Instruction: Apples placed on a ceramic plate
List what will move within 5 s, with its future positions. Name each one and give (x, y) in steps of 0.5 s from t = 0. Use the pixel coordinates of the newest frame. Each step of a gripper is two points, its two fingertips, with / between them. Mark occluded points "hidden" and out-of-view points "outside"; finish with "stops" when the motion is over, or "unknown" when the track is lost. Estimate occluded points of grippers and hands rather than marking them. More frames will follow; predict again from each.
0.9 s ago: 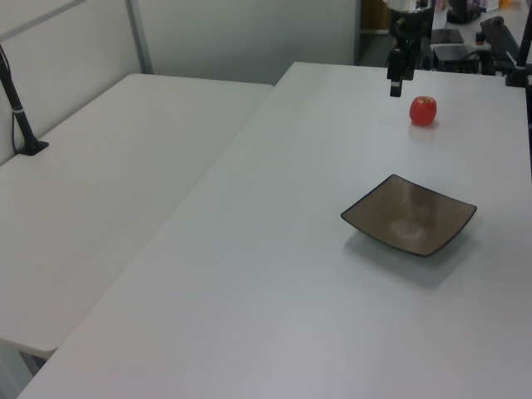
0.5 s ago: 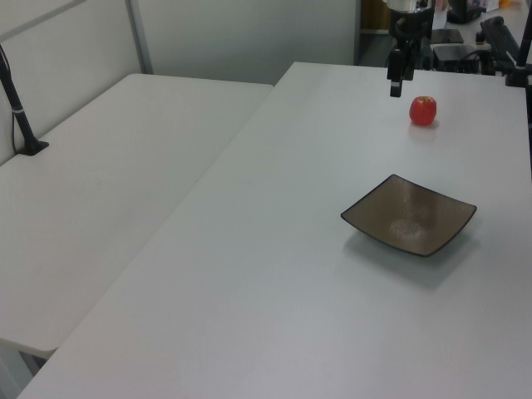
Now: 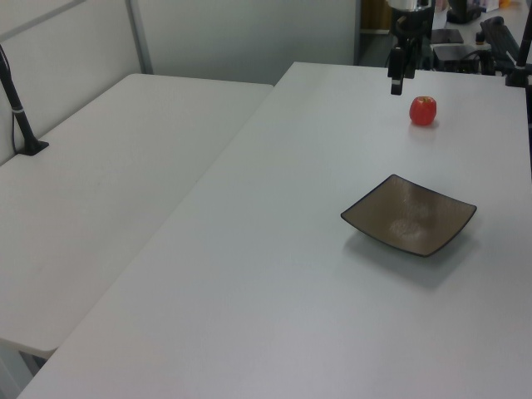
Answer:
red apple: (423, 111) (423, 111) (423, 111) (423, 111) (423, 111) (422, 110) (402, 94) (372, 106) (378, 131) (399, 168) (407, 203)
gripper: (409, 79)/(397, 94) (424, 57)/(406, 69) (435, 66)/(415, 79) (433, 93)/(414, 107) (432, 100)/(415, 113) (429, 101)/(416, 112) (413, 85)/(399, 95) (376, 97)/(360, 107) (381, 120)/(368, 134) (400, 155)/(393, 173) (408, 191)/(406, 212)

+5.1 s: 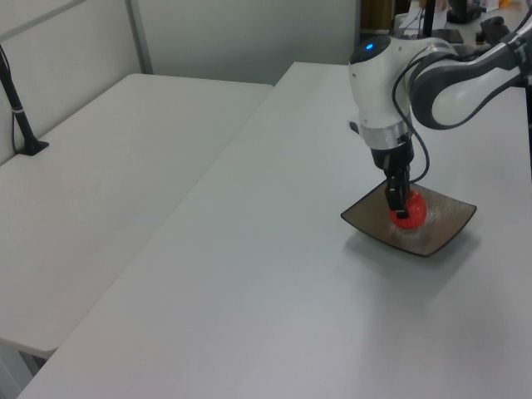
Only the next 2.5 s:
gripper: (406, 195)/(403, 216) (401, 191)/(397, 220) (394, 169)/(387, 195) (384, 96)/(366, 113) (405, 72)/(384, 84) (404, 91)/(386, 105)

